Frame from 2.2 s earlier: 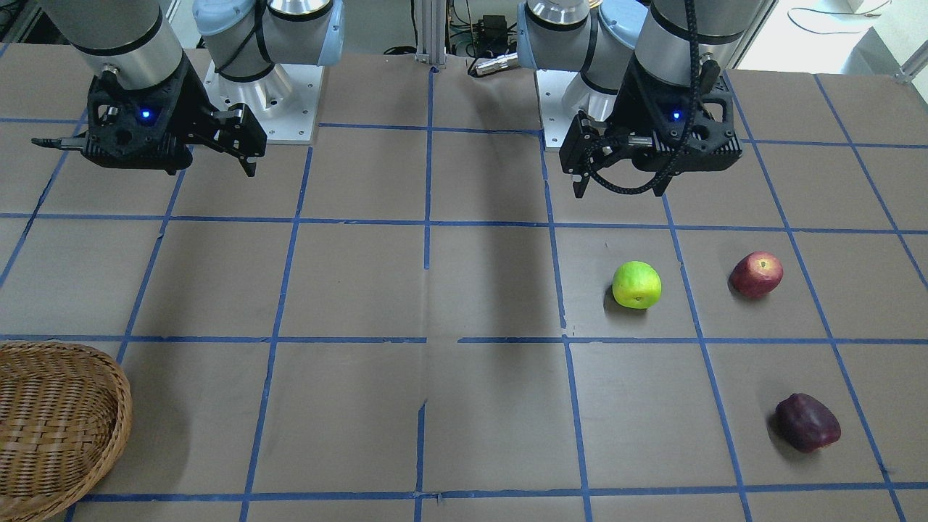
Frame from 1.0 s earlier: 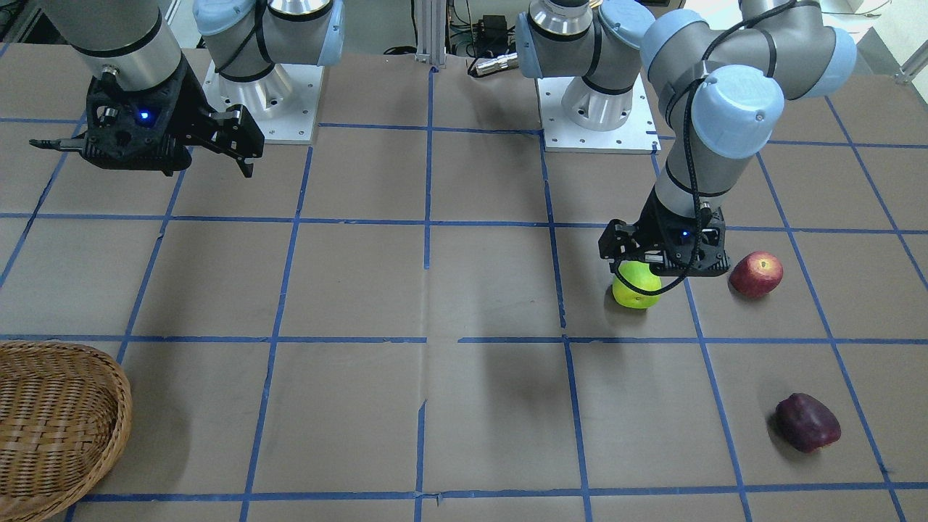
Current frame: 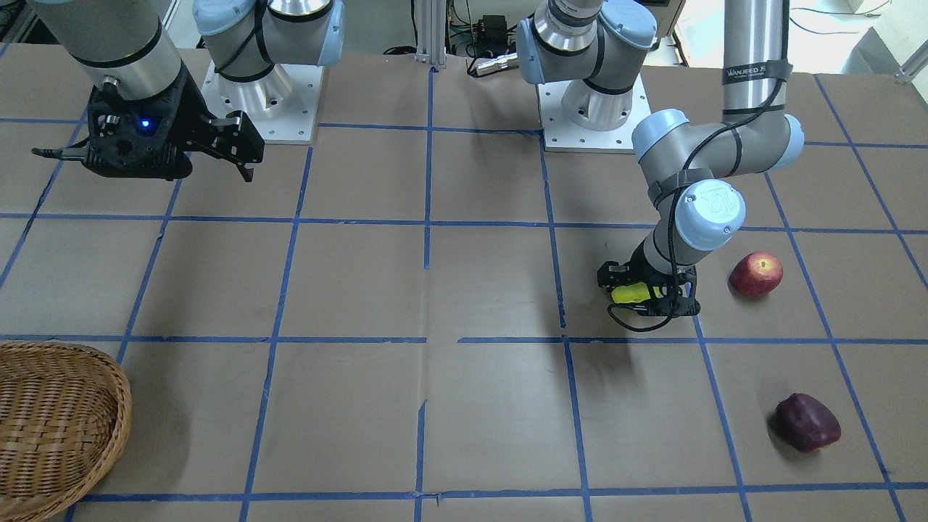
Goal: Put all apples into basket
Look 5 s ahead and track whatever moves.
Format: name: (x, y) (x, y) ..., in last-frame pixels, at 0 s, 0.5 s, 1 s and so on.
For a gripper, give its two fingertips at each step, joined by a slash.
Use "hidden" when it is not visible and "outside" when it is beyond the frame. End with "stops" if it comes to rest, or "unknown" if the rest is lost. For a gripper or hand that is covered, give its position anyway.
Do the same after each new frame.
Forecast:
green apple: (637, 286) (562, 302) (487, 319) (463, 324) (439, 329) (432, 331) (432, 331) (431, 331) (429, 333) (403, 347) (319, 368)
red apple: (755, 274) (755, 274) (755, 274) (755, 274) (755, 274) (755, 274) (755, 274) (755, 274) (752, 275) (756, 283) (735, 296)
robot's left gripper: (649, 286)/(606, 287) (628, 300)/(587, 305) (511, 313)/(468, 321) (453, 317)/(404, 328) (485, 319)/(433, 334) (629, 288)/(571, 292) (769, 295)/(714, 289) (793, 288)/(743, 281) (766, 272)/(720, 265) (766, 275)/(727, 269) (755, 295)/(716, 292)
robot's right gripper: (249, 177)/(178, 176) (248, 178)/(177, 177) (247, 181)/(177, 179) (243, 196)/(173, 192) (246, 217)/(177, 215) (324, 265)/(260, 269) (423, 289)/(367, 300) (443, 305)/(391, 317) (448, 319)/(398, 331) (445, 331)/(396, 342) (353, 368)/(297, 373)

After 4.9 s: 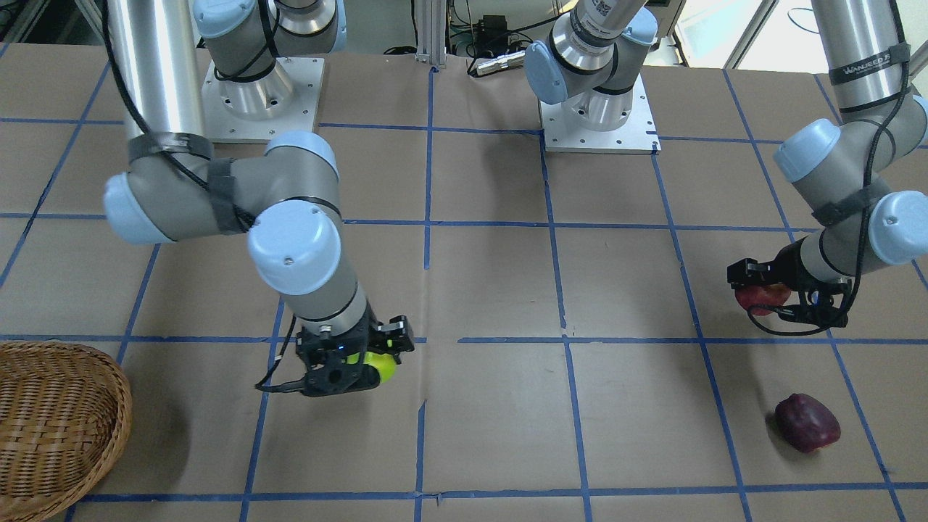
green apple: (373, 362) (130, 389) hidden hidden hidden hidden hidden hidden hidden hidden hidden
red apple: (763, 291) (638, 314) (485, 328) (461, 330) (439, 333) (432, 334) (432, 334) (432, 334) (432, 334) (397, 342) (303, 365)
dark purple apple: (806, 422) (806, 422) (806, 422) (806, 422) (806, 422) (806, 422) (806, 422) (806, 422) (806, 422) (773, 410) (670, 372)
robot's left gripper: (766, 290)/(727, 285) (660, 307)/(620, 311) (500, 315)/(461, 326) (450, 318)/(410, 327) (468, 313)/(416, 326) (626, 339)/(567, 346) (800, 382)/(739, 378) (842, 413)/(785, 408) (829, 431)/(776, 427) (816, 419)/(770, 414) (736, 376)/(690, 373)
robot's right gripper: (390, 357)/(338, 365) (155, 392)/(87, 390) outside outside outside (140, 391)/(58, 405) (361, 350)/(297, 350) (432, 323)/(378, 315) (459, 322)/(410, 311) (458, 328)/(413, 317) (412, 347)/(371, 334)

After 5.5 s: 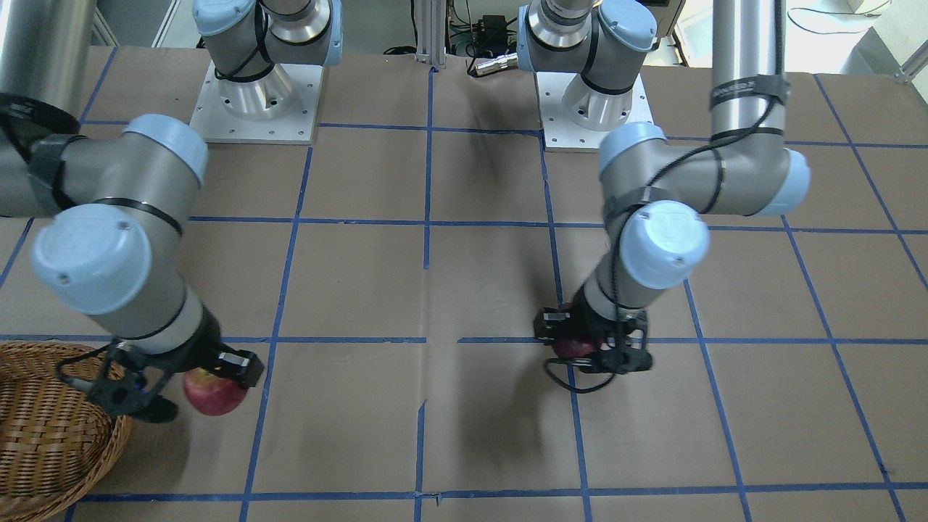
red apple: (215, 386) (112, 399) (10, 413) stops
dark purple apple: (574, 338) (501, 323) (427, 309) (426, 309) (426, 309) (426, 309) (426, 309) (432, 309) (426, 314) (406, 324) (280, 353)
robot's left gripper: (601, 340)/(556, 342) (464, 312)/(419, 310) (451, 317)/(398, 315) (498, 284)/(440, 287) (582, 198)/(519, 203) (621, 181)/(555, 185) (641, 184)/(572, 184) (647, 185)/(578, 186) stops
robot's right gripper: (257, 377)/(212, 362) (77, 377)/(22, 369) (37, 400)/outside (32, 406)/outside (86, 368)/(14, 368) (292, 328)/(227, 335) (413, 295)/(359, 304) (454, 292)/(405, 303) (459, 308)/(415, 318) (436, 323)/(395, 330) (312, 345)/(263, 347)

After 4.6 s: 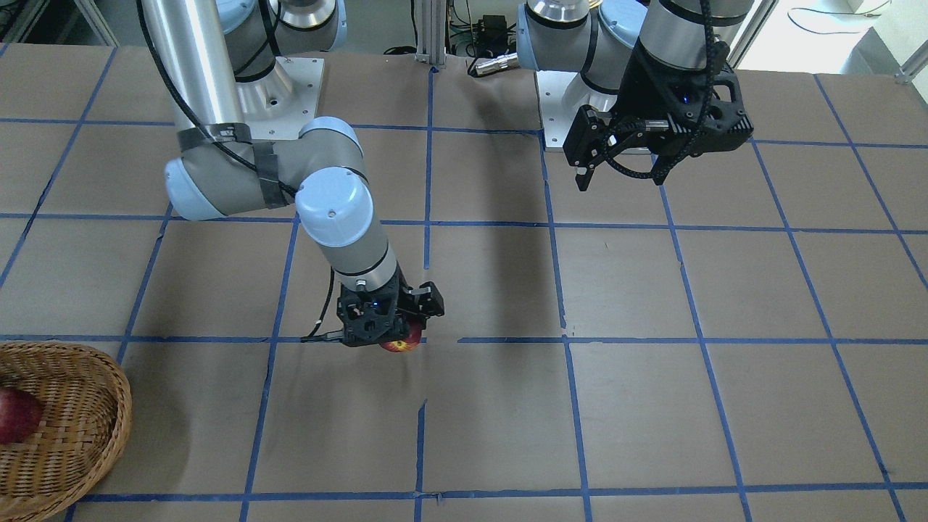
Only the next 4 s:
dark purple apple: (402, 326) (249, 360) (97, 393) (40, 420) (25, 444) (10, 468) stops
robot's right gripper: (422, 325)/(379, 332) (275, 350)/(224, 353) (115, 378)/(56, 381) (91, 411)/(32, 415) (89, 395)/(17, 399) (107, 266)/(32, 266) (172, 184)/(99, 183) (221, 167)/(148, 168) (251, 154)/(180, 153)

